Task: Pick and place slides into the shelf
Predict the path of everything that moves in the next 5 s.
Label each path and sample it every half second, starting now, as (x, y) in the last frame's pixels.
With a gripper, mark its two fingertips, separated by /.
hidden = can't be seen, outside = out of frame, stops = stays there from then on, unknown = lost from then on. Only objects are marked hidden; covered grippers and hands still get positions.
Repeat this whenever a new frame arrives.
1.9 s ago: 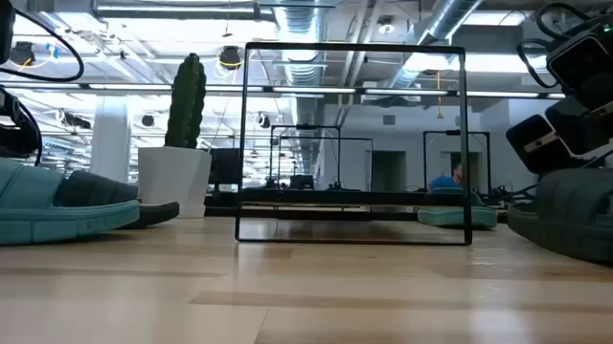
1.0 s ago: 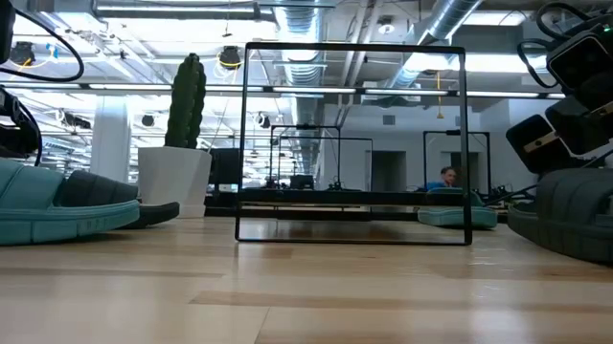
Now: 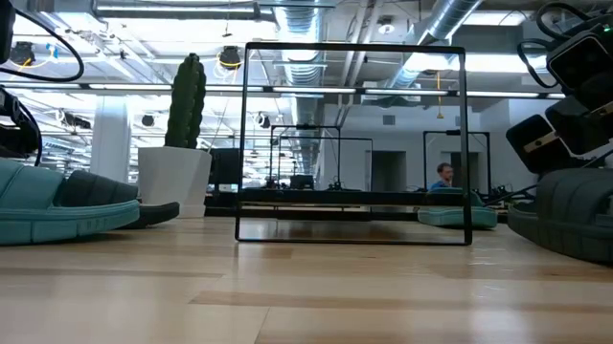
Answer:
robot's left gripper: outside outside outside outside (45, 17)/(31, 4) (43, 16)/(29, 3) (65, 31)/(55, 19) (76, 41)/(66, 30) (51, 4)/outside outside (73, 23)/(61, 29)

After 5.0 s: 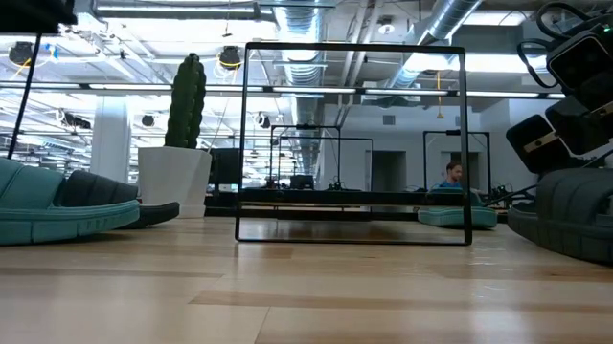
teal slide sandal: (46, 205) (46, 205) (46, 205) (46, 205) (47, 205) (48, 205) (54, 204) (55, 204) (63, 186) (67, 146) (84, 46)
robot's left gripper: (73, 23)/(61, 29) outside outside outside outside outside (6, 161)/outside (27, 172)/outside (52, 160)/(49, 162) (52, 107)/(52, 107) (85, 3)/(85, 3)

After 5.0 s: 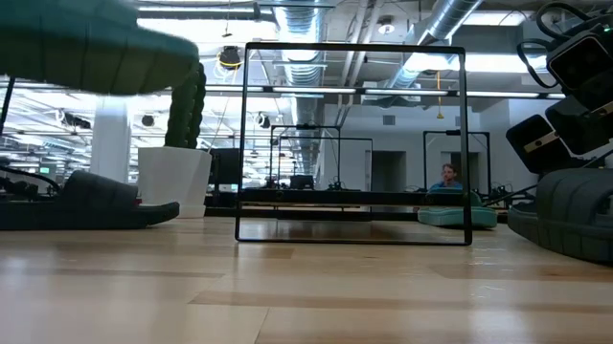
teal slide sandal: (84, 46) (99, 14) (147, 7) (218, 16) (288, 25) (307, 66) (315, 114) (322, 135) (319, 142) (322, 137) (329, 144)
robot's left gripper: (85, 3)/(85, 3) outside outside outside outside (332, 66)/(332, 66) (333, 98)/(333, 98) (341, 117)/(341, 117) (338, 124)/(338, 125) (341, 119)/(341, 119) (346, 108)/(346, 108)

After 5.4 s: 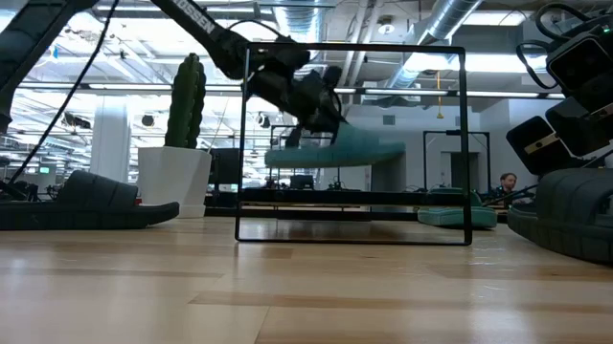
teal slide sandal: (335, 150) (329, 153) (323, 158) (323, 159) (327, 164) (331, 170) (334, 175) (334, 175) (333, 176) (332, 178) (330, 180)
robot's left gripper: (352, 130)/(352, 130) (342, 137)/(342, 137) (340, 141)/(340, 141) (341, 141)/(341, 141) (343, 137)/(343, 137) (344, 134)/(344, 134) (352, 151)/(352, 151) (350, 154)/(349, 154) (349, 154)/(347, 157) (346, 157)/(343, 160) (346, 154)/(338, 166)

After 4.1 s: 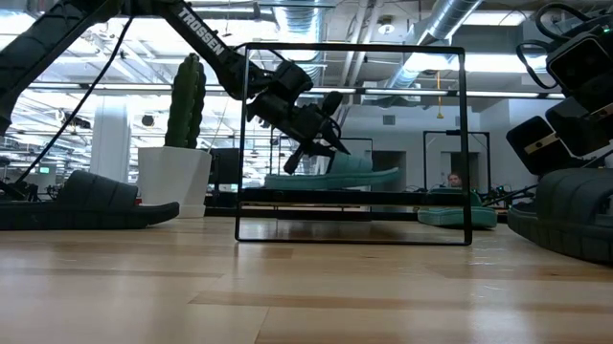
robot's left gripper: (348, 155)/(347, 158) (345, 157)/(342, 162) (346, 154)/(338, 166) (346, 154)/(337, 167) (343, 159)/(334, 172) (339, 165)/(329, 176) (334, 153)/(323, 164) (324, 87)/(318, 93) (277, 0)/outside outside outside

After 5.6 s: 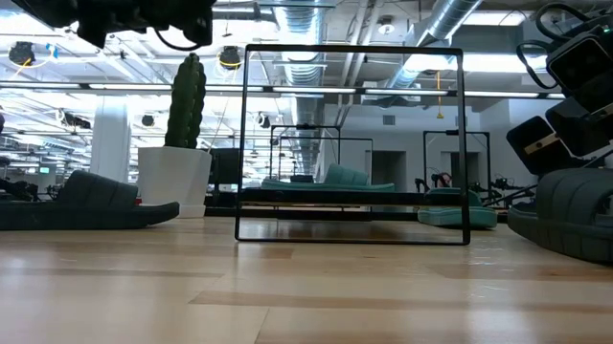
robot's right gripper: outside/(594, 119) outside/(594, 119) outside/(594, 119) outside/(596, 119) outside/(586, 126) (522, 88)/(500, 88) (507, 26)/(488, 38) (443, 82)/(440, 88) (421, 117)/(425, 121) (423, 157)/(430, 159) (443, 196)/(450, 197)

